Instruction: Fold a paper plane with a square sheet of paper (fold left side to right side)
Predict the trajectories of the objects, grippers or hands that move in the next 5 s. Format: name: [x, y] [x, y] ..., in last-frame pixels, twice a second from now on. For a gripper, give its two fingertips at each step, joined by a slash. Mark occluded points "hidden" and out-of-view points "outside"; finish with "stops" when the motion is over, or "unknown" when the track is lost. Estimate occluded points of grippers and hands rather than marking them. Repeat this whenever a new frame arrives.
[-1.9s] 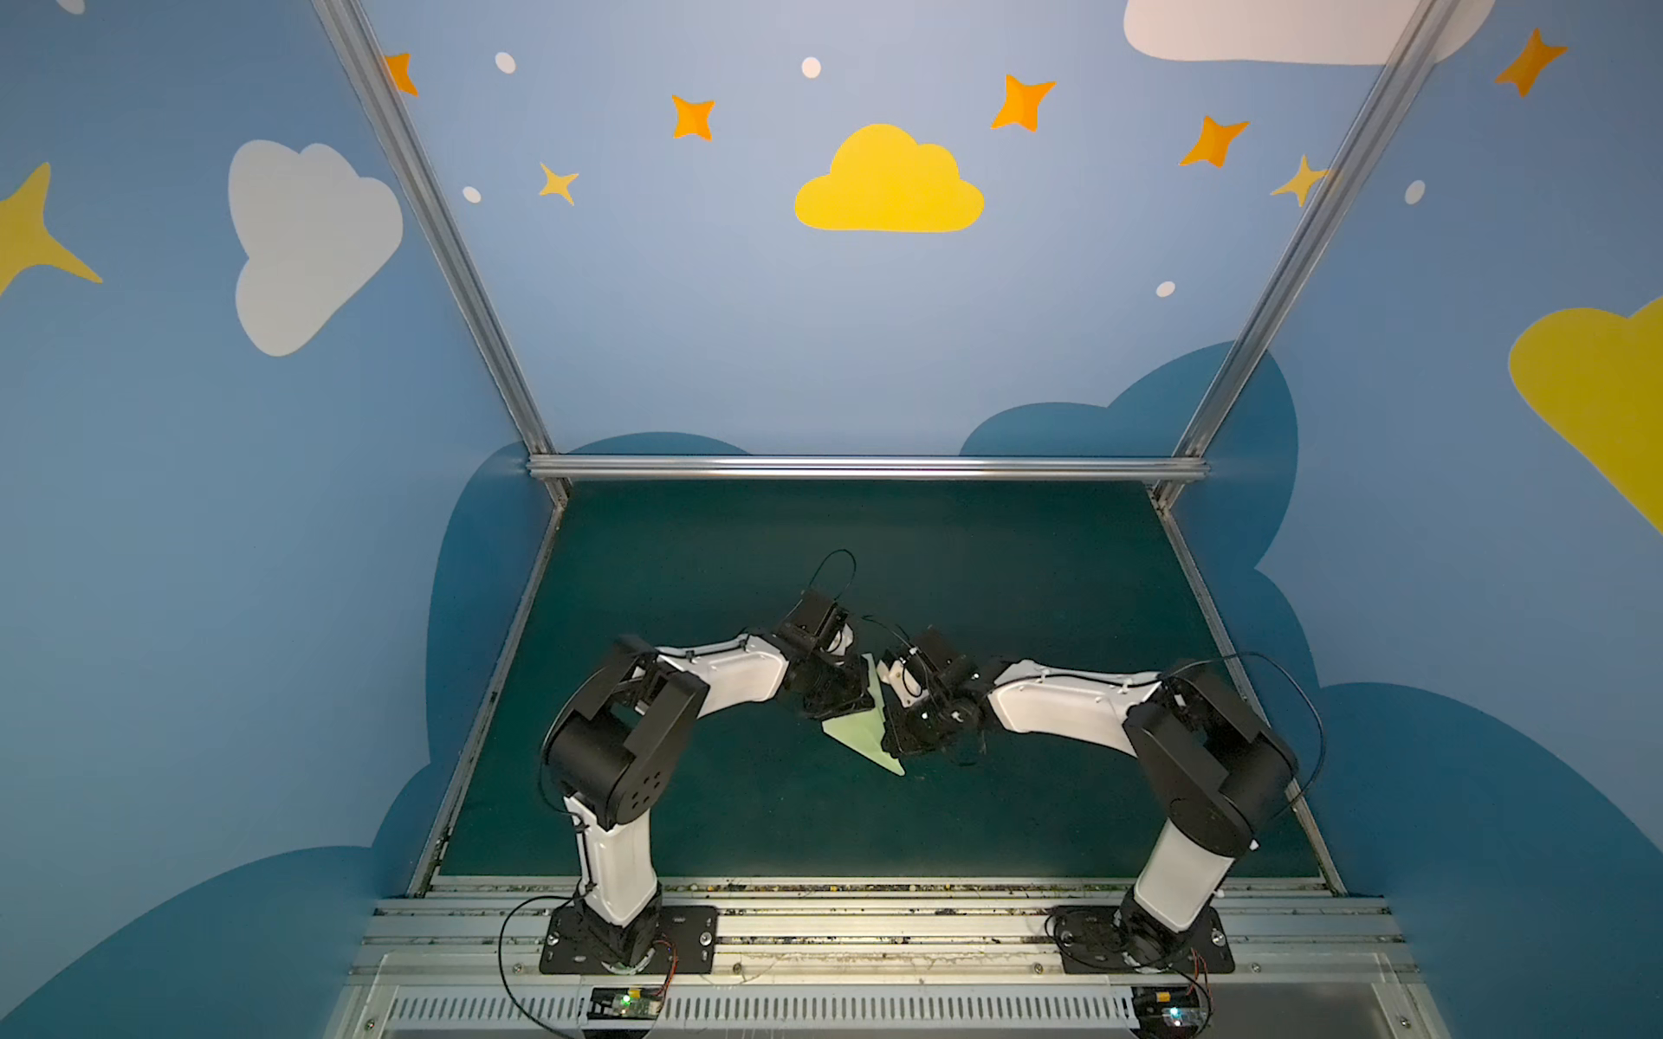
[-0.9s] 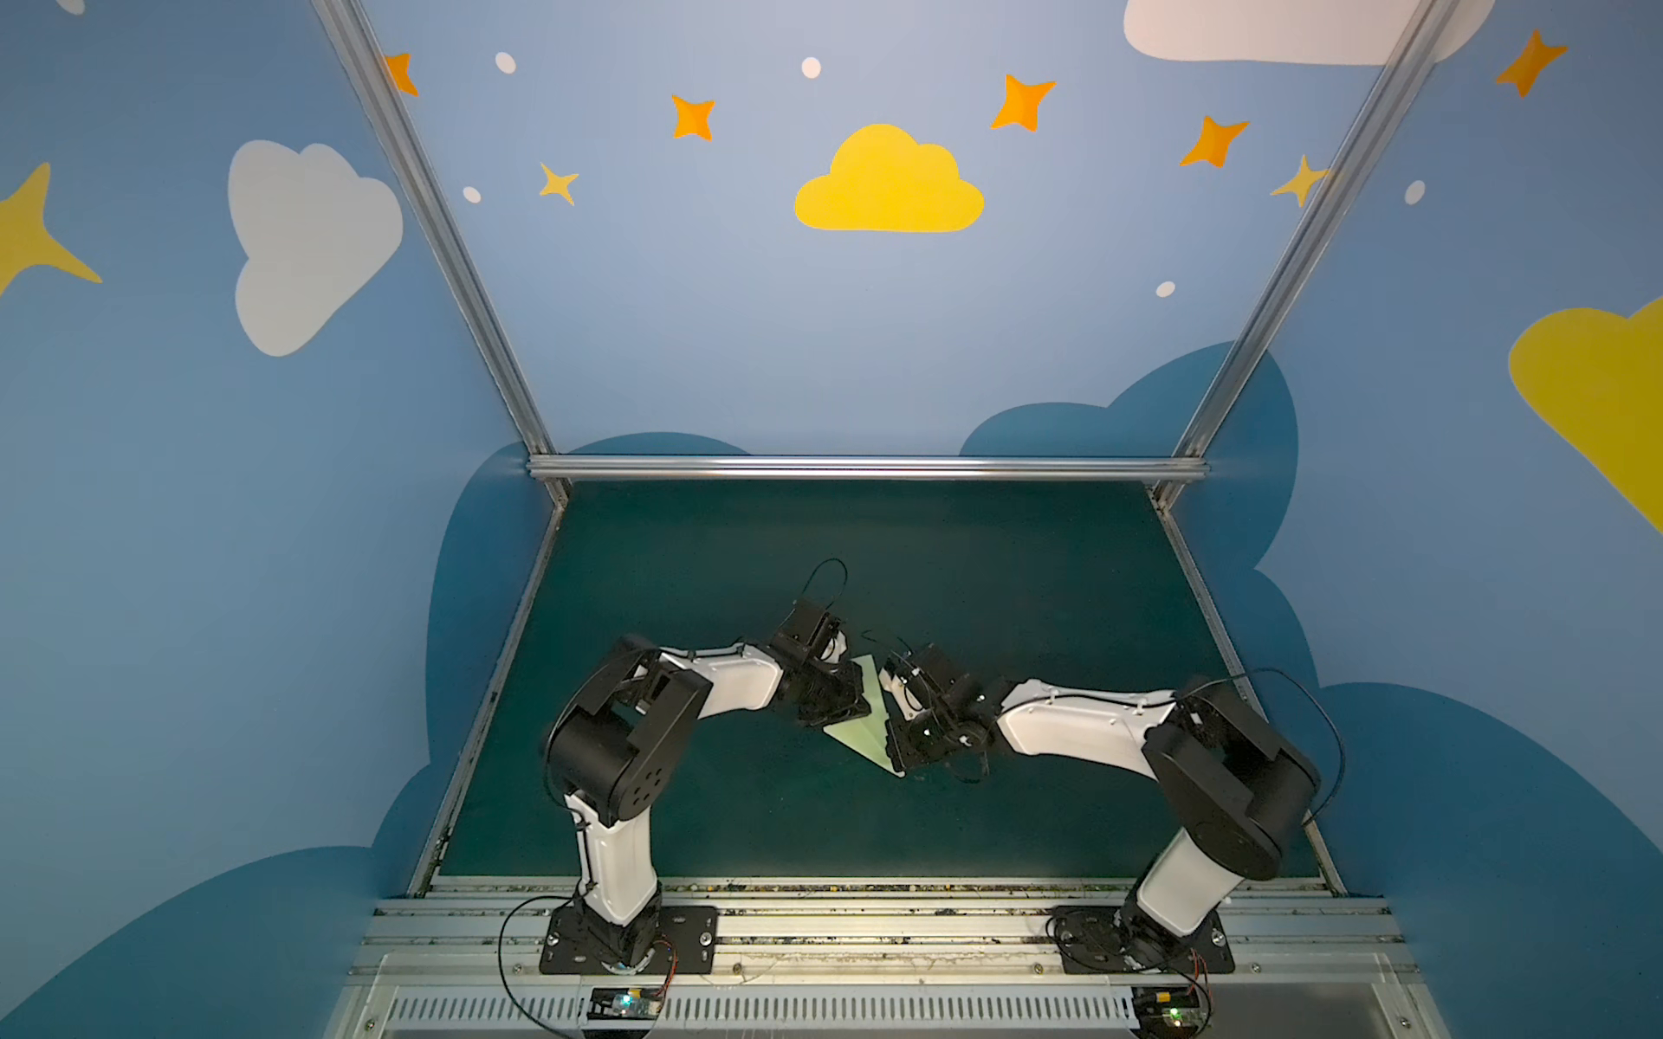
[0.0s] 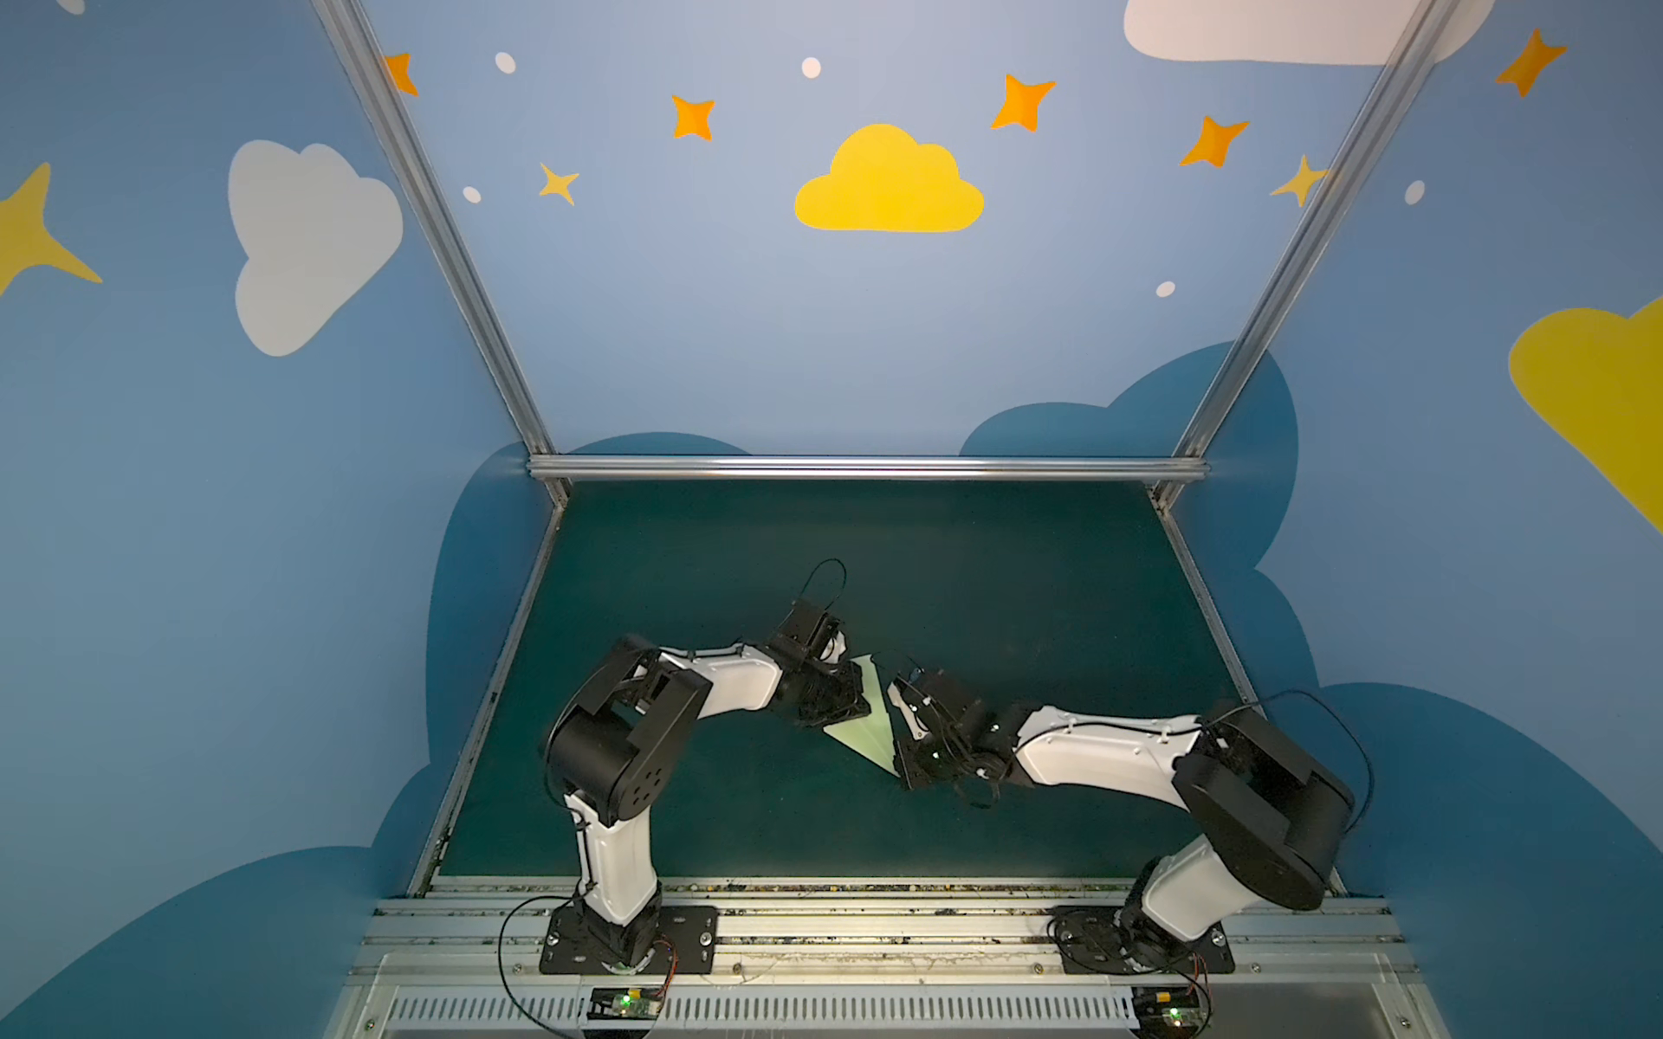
light green folded paper: [860, 709] [860, 709] [860, 709] [860, 709] [860, 709] [859, 709] [857, 709] [834, 686] [857, 717] [869, 727] [876, 732]
left gripper: [868, 707]/[863, 712] [868, 707]/[863, 712] [868, 707]/[863, 712] [868, 707]/[863, 712] [886, 730]/[881, 735] [864, 714]/[859, 721] [842, 699]/[837, 707] [821, 673]/[816, 681] [842, 701]/[837, 709] [853, 716]/[848, 724] [865, 720]/[860, 726]
right gripper: [902, 771]/[907, 779] [930, 805]/[935, 813] [907, 764]/[912, 771] [897, 758]/[902, 766] [897, 758]/[902, 766] [897, 758]/[902, 766] [897, 758]/[902, 766] [897, 758]/[902, 766] [878, 748]/[883, 756] [886, 758]/[892, 766] [891, 764]/[897, 771]

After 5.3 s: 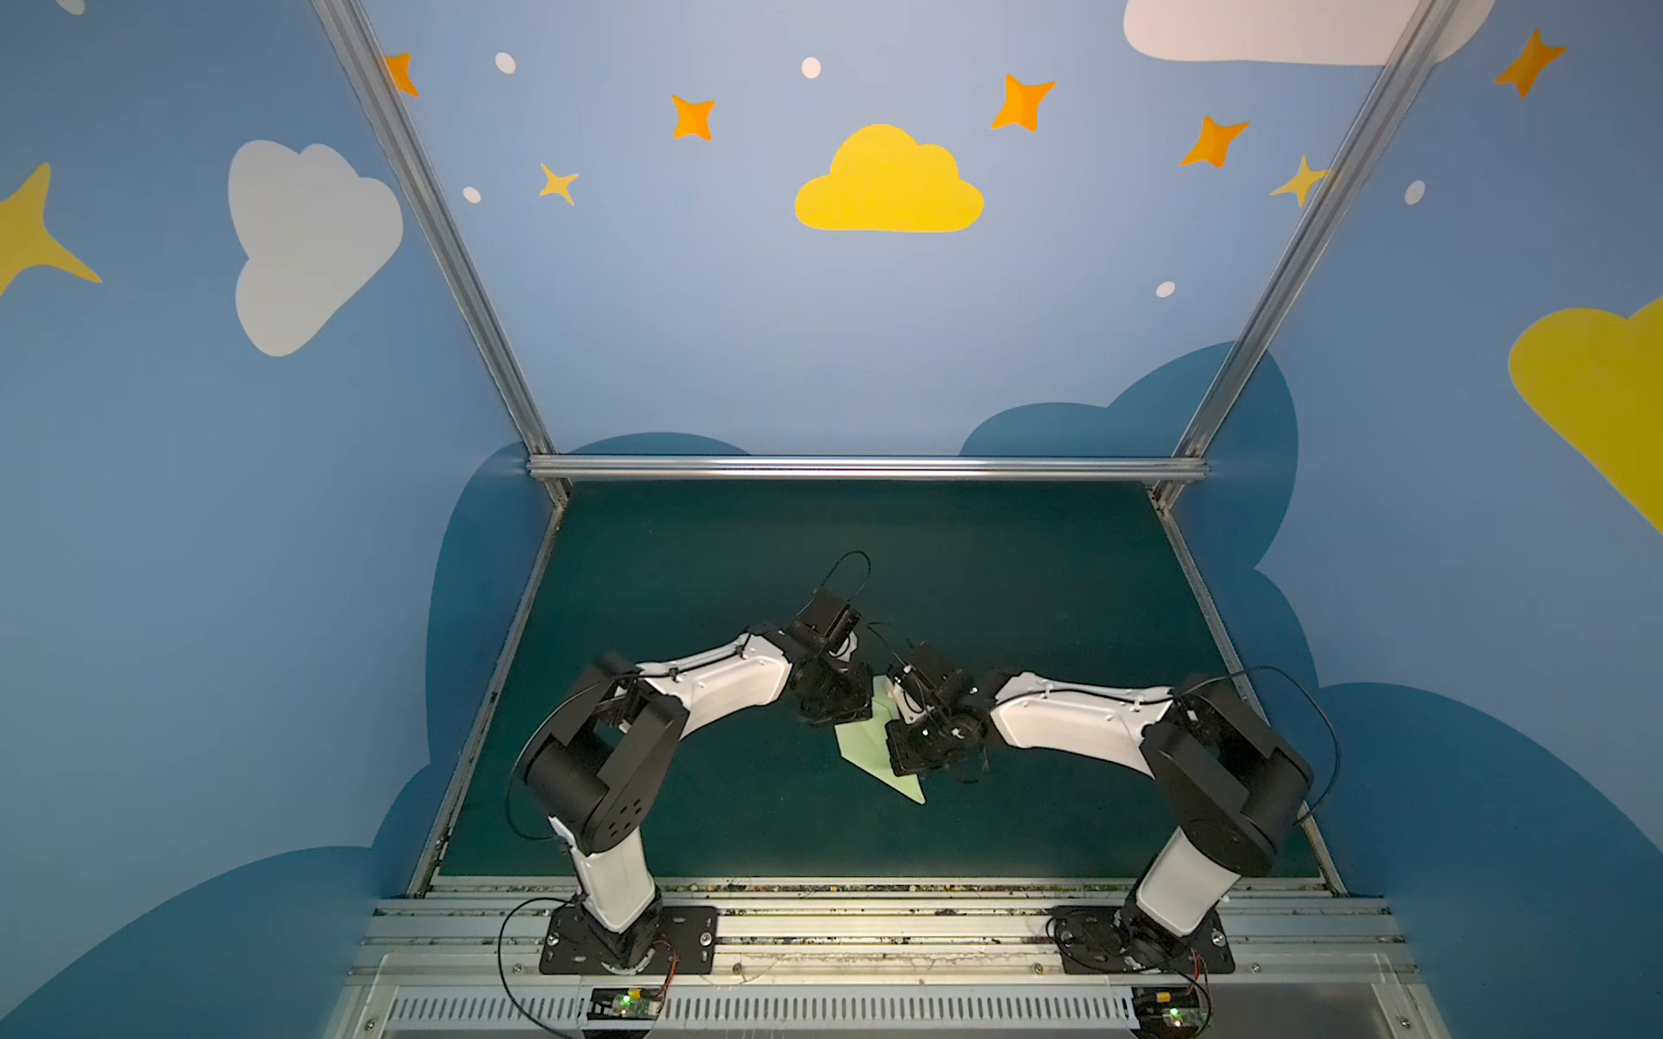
left gripper: [873, 712]/[868, 717] [856, 697]/[851, 703] [838, 682]/[833, 689] [821, 668]/[816, 675] [870, 702]/[865, 707] [870, 704]/[865, 709] [874, 697]/[869, 702] [875, 687]/[870, 693] [862, 696]/[857, 704] stops
right gripper: [891, 764]/[897, 771] [891, 764]/[897, 771] [891, 764]/[897, 771] [891, 764]/[897, 771] [894, 767]/[899, 775] [912, 788]/[918, 795] [950, 817]/[956, 827] [949, 802]/[953, 817] [925, 791]/[929, 807] [900, 783]/[910, 800] [891, 777]/[900, 786]

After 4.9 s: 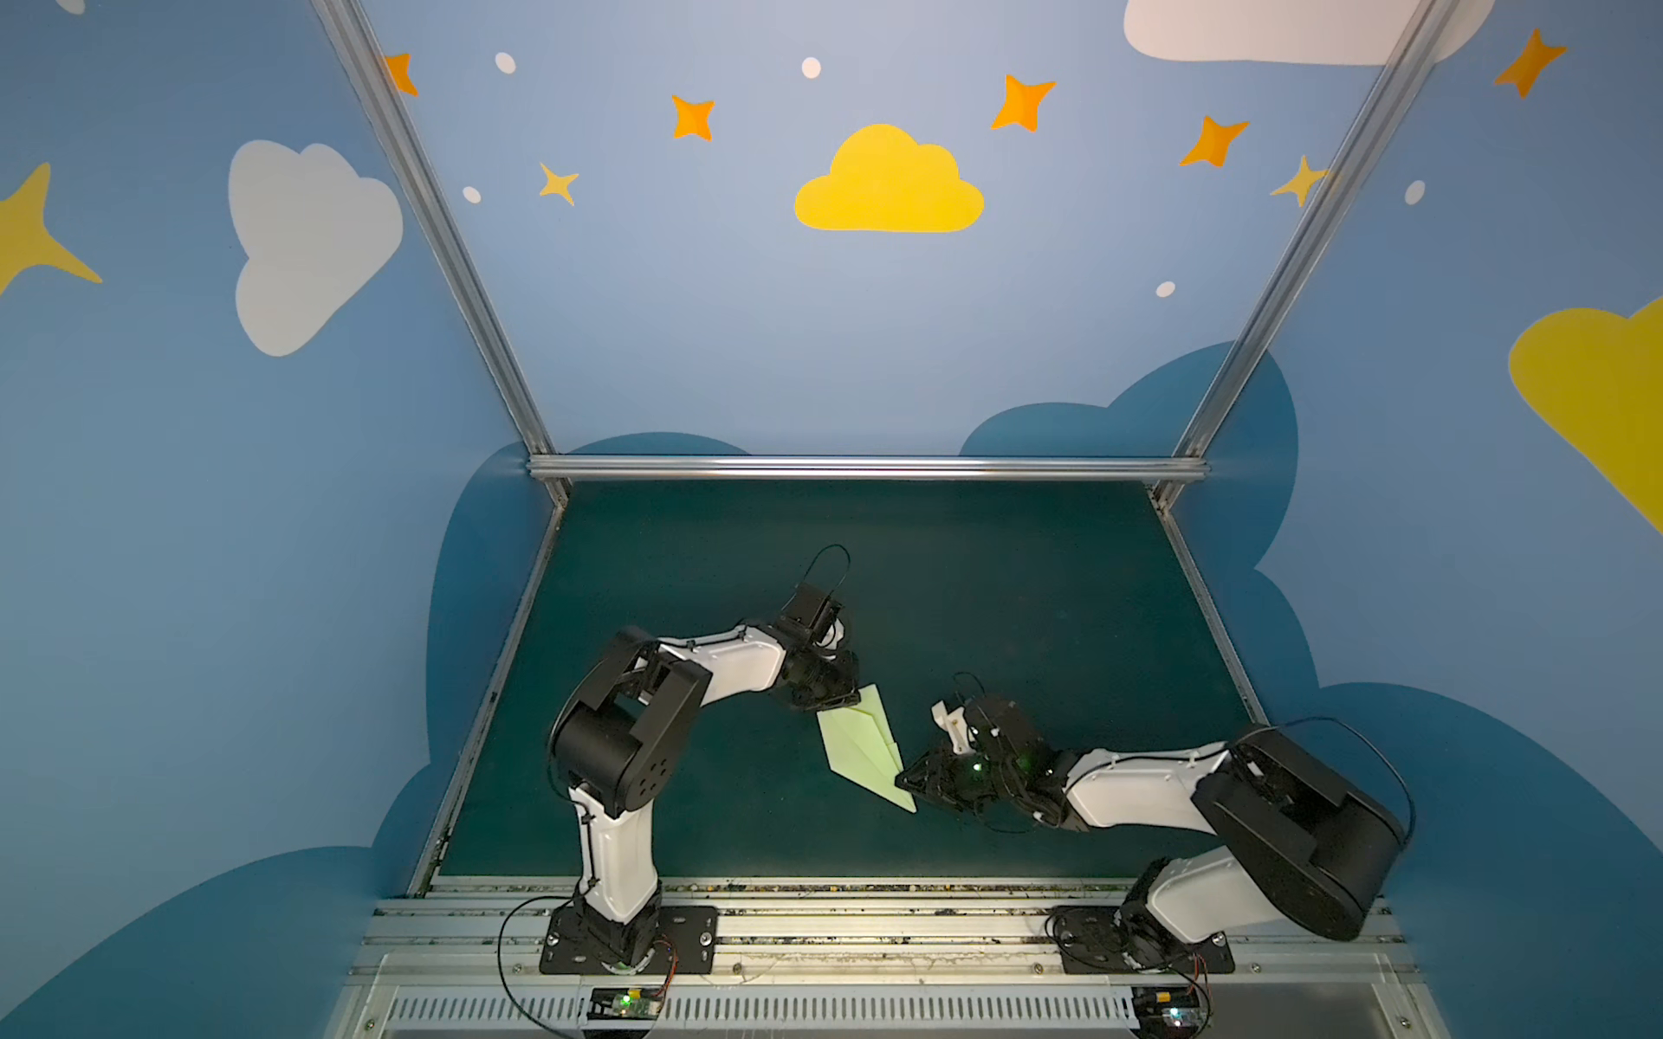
light green folded paper: [863, 743] [870, 716] [955, 656] [993, 668] [974, 717] [967, 717] [967, 717] [961, 714] [950, 708] [939, 708] [930, 709]
left gripper: [860, 696]/[855, 704] [846, 663]/[841, 671] [816, 626]/[811, 638] [792, 620]/[787, 635] [781, 626]/[776, 640] [820, 641]/[816, 658] [961, 705]/[957, 724] [1017, 726]/[1012, 747] [998, 708]/[993, 729] [979, 709]/[972, 730] [964, 712]/[956, 732]
right gripper: [894, 779]/[904, 790] [896, 741]/[903, 749] [973, 685]/[979, 701] [988, 707]/[998, 723] [947, 749]/[961, 760] [964, 712]/[974, 727] [1029, 702]/[1039, 724] [1032, 703]/[1050, 734] [1014, 714]/[1031, 742] [988, 717]/[1002, 739] [965, 716]/[978, 734]

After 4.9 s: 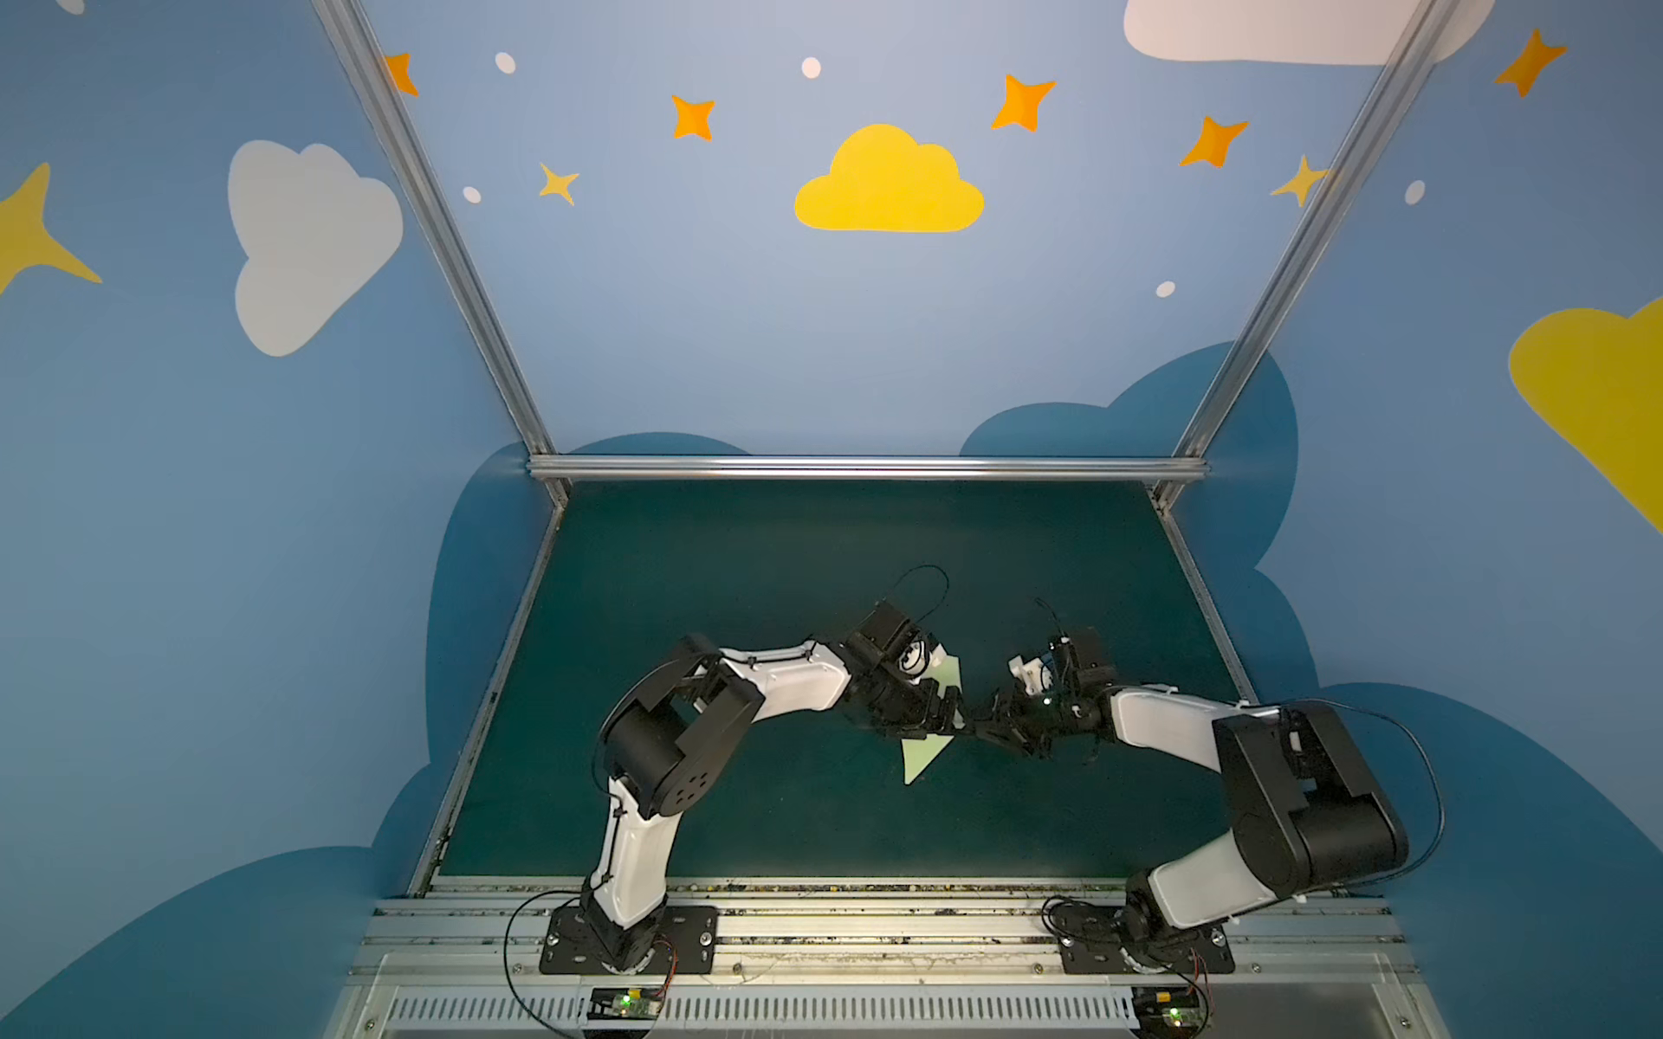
left gripper: [964, 712]/[956, 732] [964, 712]/[956, 732] [964, 696]/[956, 709] [943, 701]/[938, 712] [912, 738]/[904, 748] [925, 756]/[915, 774] [930, 740]/[920, 756] [930, 740]/[920, 756] [924, 745]/[915, 760] [914, 752]/[906, 767] [907, 753]/[899, 765]
right gripper: [967, 717]/[980, 735] [959, 714]/[969, 730] [959, 722]/[967, 732] [956, 740]/[964, 748] [948, 727]/[956, 735] [938, 717]/[946, 725] [935, 709]/[943, 720] [935, 709]/[943, 720] [947, 706]/[955, 720] [965, 700]/[976, 720] [955, 718]/[962, 737]

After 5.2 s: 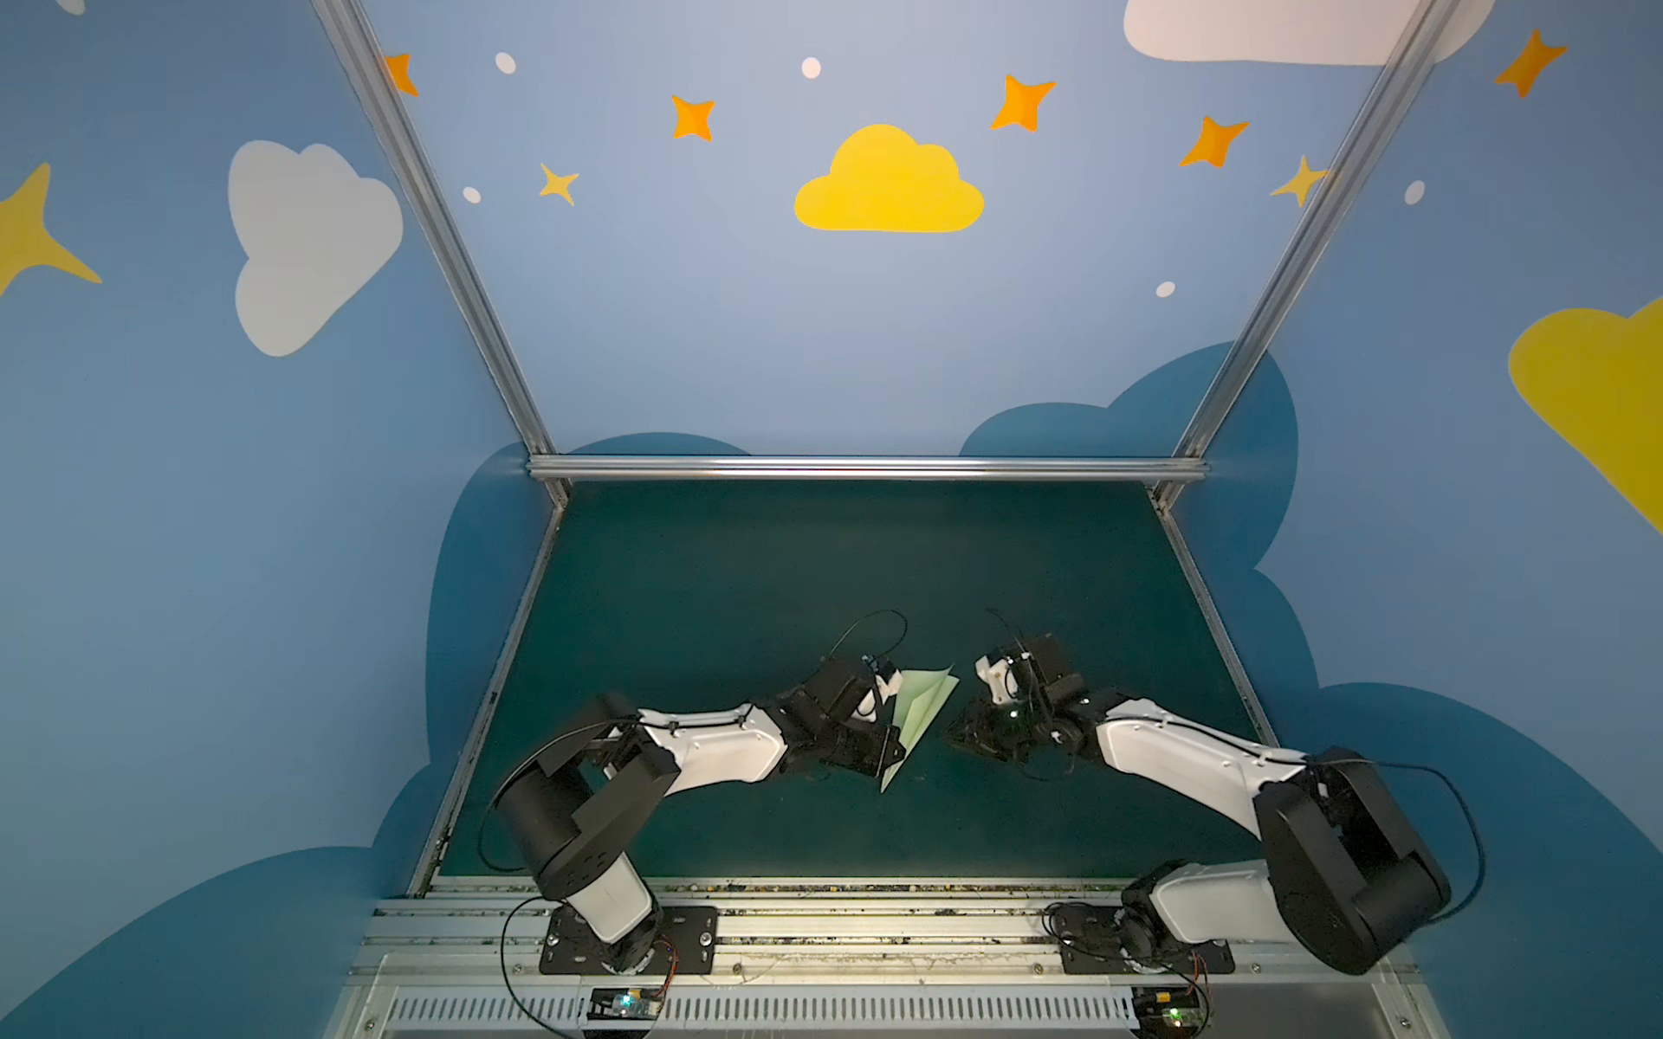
right gripper: [948, 727]/[954, 745] [924, 731]/[933, 744] [907, 722]/[915, 730] [906, 723]/[913, 731] [904, 724]/[912, 732] [904, 725]/[912, 732] [904, 725]/[912, 732] [907, 725]/[915, 732] [912, 727]/[919, 736] [914, 735]/[921, 745] [914, 743]/[922, 753]

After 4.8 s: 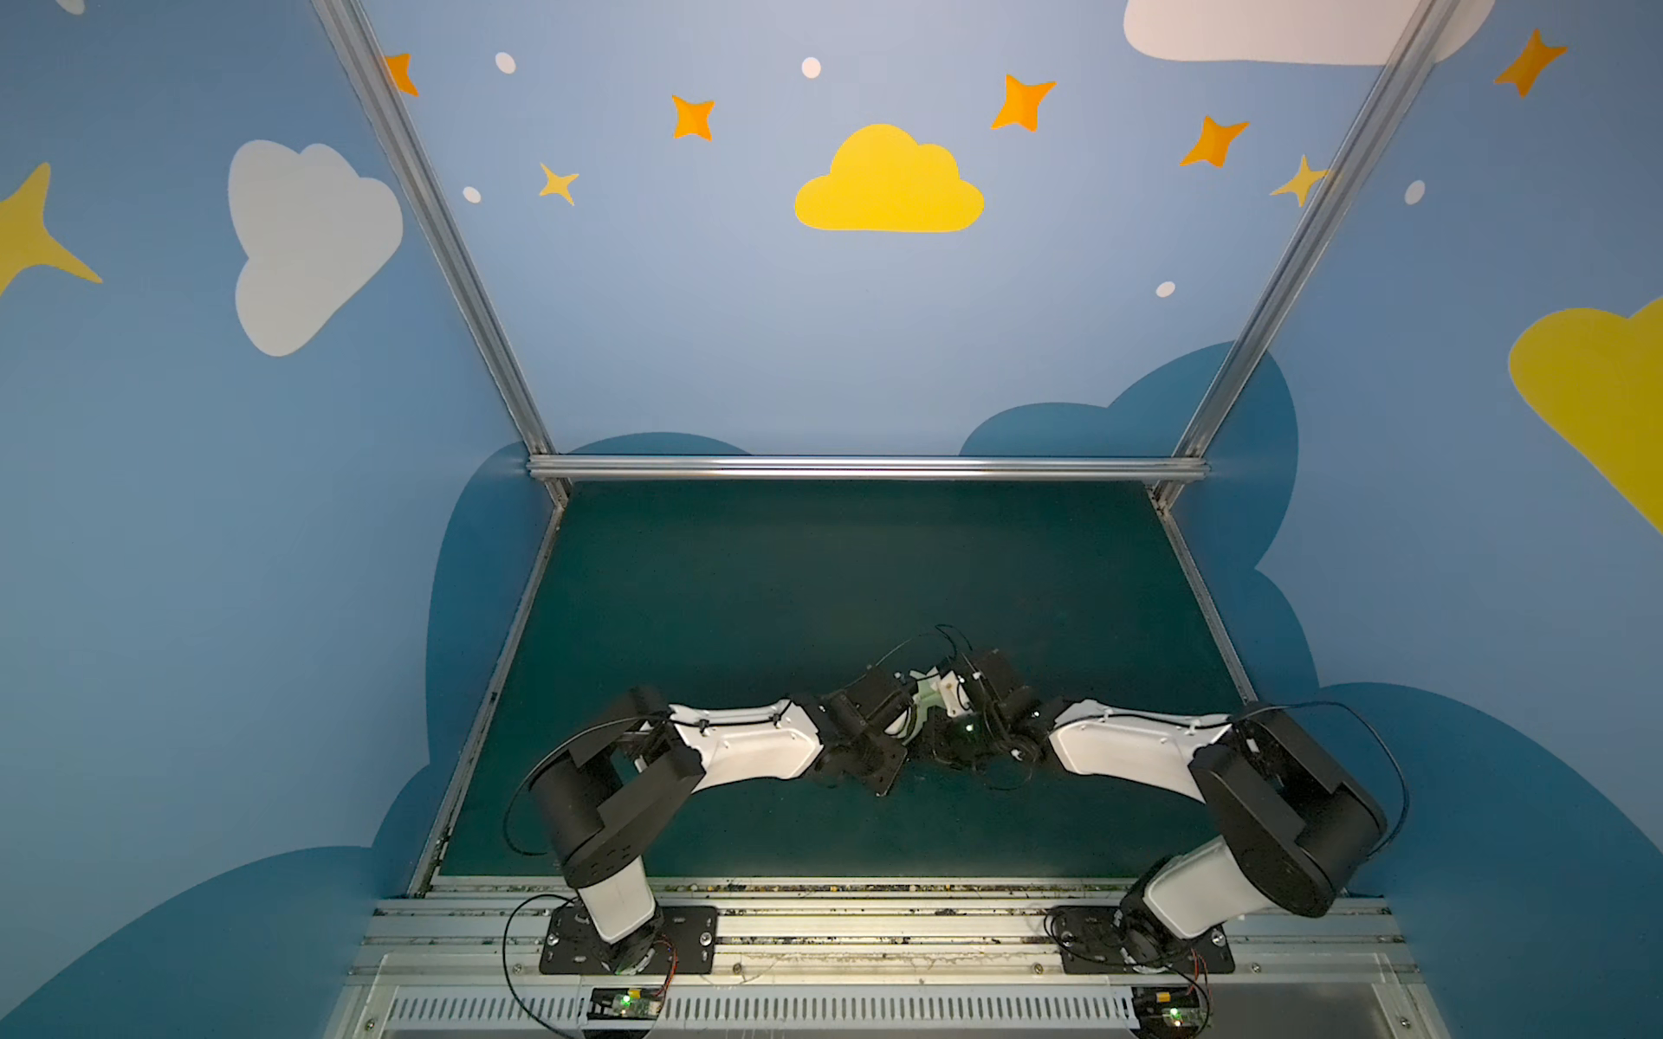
left gripper: [909, 751]/[899, 769] [908, 751]/[897, 769] [904, 752]/[894, 769] [904, 750]/[895, 764] [906, 737]/[899, 747] [919, 710]/[914, 720] [934, 699]/[927, 709] [918, 689]/[913, 697] [910, 690]/[905, 698] [909, 690]/[904, 698] [899, 699]/[894, 707]
right gripper: [912, 743]/[920, 753] [918, 743]/[925, 753] [924, 742]/[932, 753] [939, 736]/[948, 751] [955, 727]/[966, 745] [949, 729]/[962, 744] [950, 736]/[965, 752] [942, 737]/[965, 756] [929, 724]/[945, 742] stops

